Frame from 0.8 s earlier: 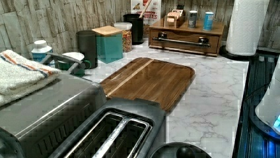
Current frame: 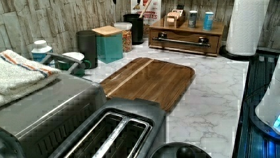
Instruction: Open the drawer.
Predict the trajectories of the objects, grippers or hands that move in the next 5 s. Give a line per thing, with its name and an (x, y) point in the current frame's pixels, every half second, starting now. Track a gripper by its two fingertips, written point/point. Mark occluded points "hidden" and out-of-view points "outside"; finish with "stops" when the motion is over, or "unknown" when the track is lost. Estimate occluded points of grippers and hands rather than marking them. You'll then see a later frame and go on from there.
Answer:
black two-finger robot gripper: (115, 4)/(138, 3) (135, 14)/(151, 11) (154, 25)/(164, 19) (164, 26)/(173, 19) (169, 31)/(177, 24) (176, 40)/(181, 31) (175, 42)/(180, 33) (173, 44)/(178, 34) (172, 52)/(178, 41) (176, 54)/(180, 44) (178, 54)/(183, 45)

